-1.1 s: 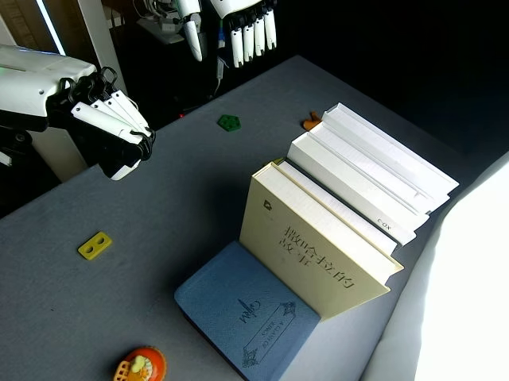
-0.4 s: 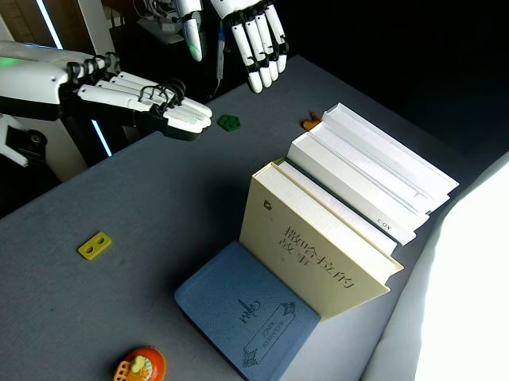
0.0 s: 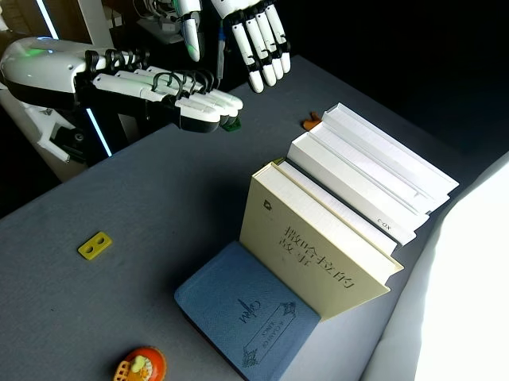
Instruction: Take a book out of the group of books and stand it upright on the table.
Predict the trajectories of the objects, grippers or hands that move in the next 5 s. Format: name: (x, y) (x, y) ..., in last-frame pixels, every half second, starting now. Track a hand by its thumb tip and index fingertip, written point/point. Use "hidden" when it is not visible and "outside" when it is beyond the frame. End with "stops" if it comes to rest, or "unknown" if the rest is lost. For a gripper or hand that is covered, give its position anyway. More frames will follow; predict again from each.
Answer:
black hardcover book: (320, 231) (320, 231) (320, 231) (320, 231) (320, 231) (317, 226) (303, 217) (290, 212) (279, 210) (268, 207) (260, 210)
left robot hand: (67, 159)/(239, 103) (113, 152)/(284, 121) (144, 156)/(326, 120) (158, 162)/(323, 142) (171, 169)/(319, 164) (150, 161)/(305, 158) (132, 152)/(286, 139) (114, 147)/(264, 137) (98, 147)/(243, 149) (82, 147)/(223, 160) (66, 143)/(205, 159)

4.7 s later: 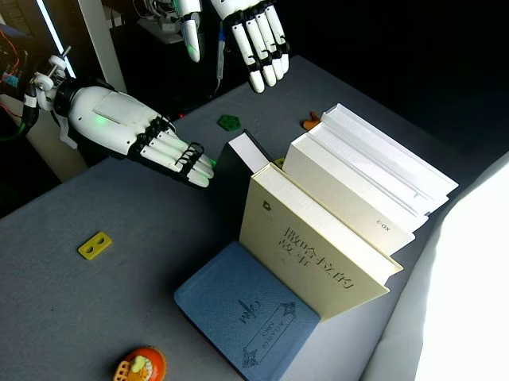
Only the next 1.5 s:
left robot hand: (76, 147)/(215, 165) (60, 140)/(198, 156) (47, 124)/(189, 133) (22, 129)/(131, 133)
right robot hand: (196, 61)/(259, 92) (196, 61)/(259, 92) (196, 61)/(255, 92) (196, 61)/(242, 67)

